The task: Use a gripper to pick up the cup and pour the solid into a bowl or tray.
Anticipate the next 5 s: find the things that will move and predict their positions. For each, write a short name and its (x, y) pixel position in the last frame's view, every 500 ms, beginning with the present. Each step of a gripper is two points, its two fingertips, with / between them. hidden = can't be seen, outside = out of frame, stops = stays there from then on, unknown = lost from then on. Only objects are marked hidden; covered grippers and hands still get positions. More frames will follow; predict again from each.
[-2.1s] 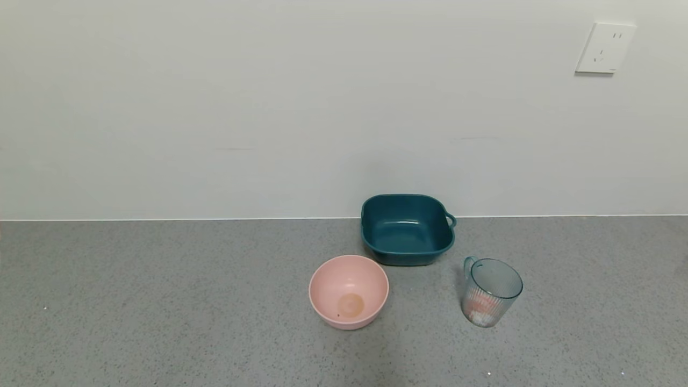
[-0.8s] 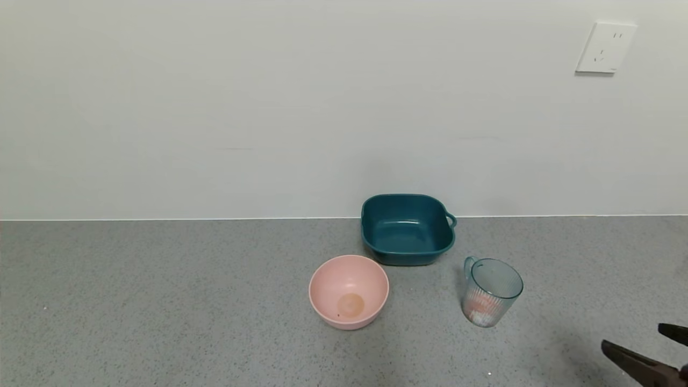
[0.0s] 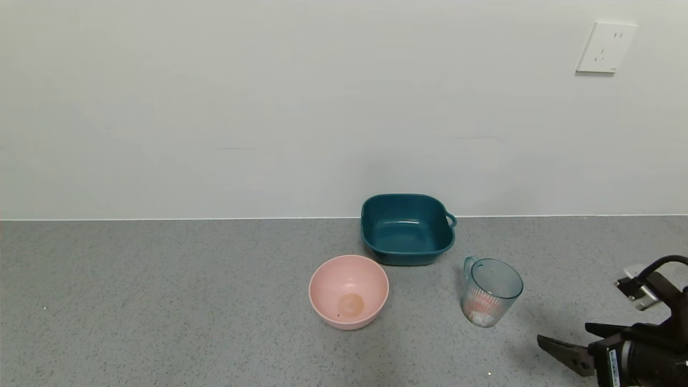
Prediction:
translucent blue ribbed cup: (491, 292) (491, 292) (491, 292) (491, 292) (491, 292) (491, 292) (492, 291) (497, 284) (508, 236) (504, 206) (491, 193)
small orange and white tablets: (482, 311) (482, 311) (482, 311) (482, 311) (482, 311) (482, 310) (482, 309) (487, 304) (497, 259) hidden hidden
robot's right gripper: (543, 339)/(590, 326) (517, 331)/(560, 318) (498, 324)/(539, 311) (481, 310)/(519, 297) (472, 304)/(509, 292) (473, 300)/(503, 290) (474, 300)/(502, 291) (478, 295)/(508, 285) (490, 247)/(522, 238) (491, 205)/(525, 195) (475, 193)/(508, 178)

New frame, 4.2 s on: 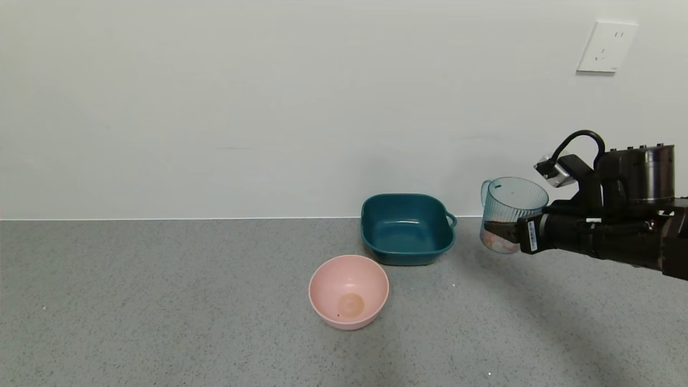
translucent blue ribbed cup: (512, 214) (499, 201) (485, 188) (473, 176) (472, 171) (470, 169) (467, 169) (464, 171) (460, 165) (456, 159) (452, 153)
small orange and white tablets: (500, 238) hidden hidden hidden hidden hidden hidden hidden hidden hidden (404, 241)
robot's right gripper: (491, 226)/(524, 216) (486, 199)/(519, 188) (471, 192)/(502, 173) (467, 190)/(495, 165) (472, 187)/(497, 158) (471, 188)/(488, 153) (476, 177)/(481, 138) (483, 182)/(476, 144) (489, 172)/(473, 137) (482, 149)/(461, 118) (479, 151)/(456, 123)

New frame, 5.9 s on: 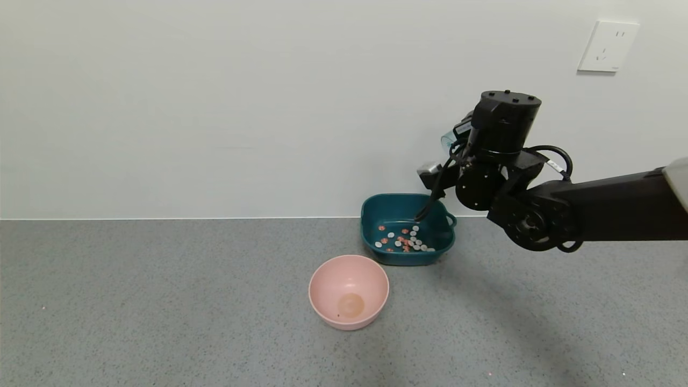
translucent blue ribbed cup: (464, 145) (489, 168) (507, 184) (522, 185) (535, 175) (548, 165) (542, 207) (532, 238) (522, 263) (519, 276) (516, 286)
robot's right gripper: (493, 153)/(479, 117) (504, 184)/(509, 142) (511, 204)/(533, 163) (515, 212)/(551, 175) (521, 192)/(566, 167) (520, 180)/(568, 167) (517, 231)/(558, 222) (506, 251)/(545, 244) (499, 280)/(536, 273) (496, 291)/(532, 284) (494, 295)/(530, 288)

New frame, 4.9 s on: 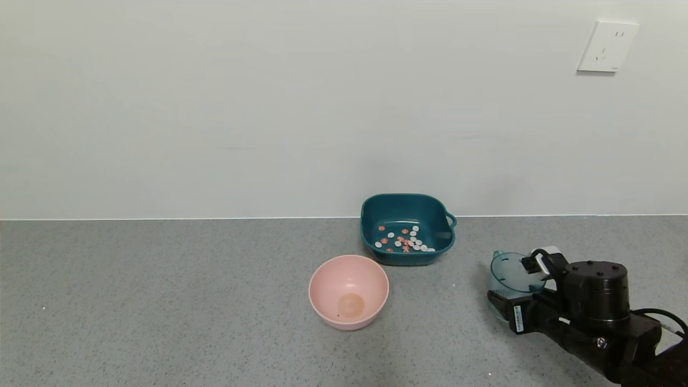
robot's right gripper: (495, 294)/(531, 288) (490, 296)/(530, 289) (488, 299)/(531, 291) (492, 297)/(538, 289) (523, 291)/(576, 284) (583, 303)/(646, 300) (648, 344)/outside outside outside outside outside

